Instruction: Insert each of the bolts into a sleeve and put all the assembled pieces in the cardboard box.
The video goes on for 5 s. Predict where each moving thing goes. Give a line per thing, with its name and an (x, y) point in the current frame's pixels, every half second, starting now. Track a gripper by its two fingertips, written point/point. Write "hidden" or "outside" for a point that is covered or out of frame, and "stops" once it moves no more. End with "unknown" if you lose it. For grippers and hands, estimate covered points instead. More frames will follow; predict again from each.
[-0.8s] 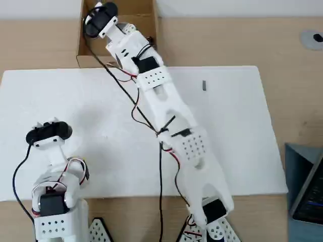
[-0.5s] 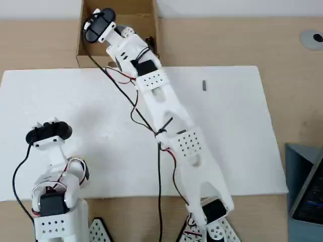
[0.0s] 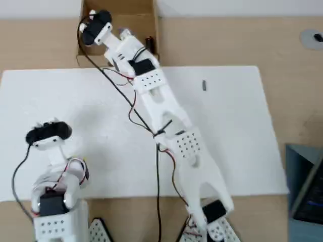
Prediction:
right gripper: (120, 46)/(122, 30) (118, 43)/(117, 22) (124, 44)/(125, 26) (131, 45)/(133, 29) (161, 55)/(164, 42) (208, 72)/(212, 62) (217, 85)/(221, 77) (208, 107)/(211, 101) (202, 123)/(205, 118) (197, 136)/(200, 133) (195, 140)/(198, 137)

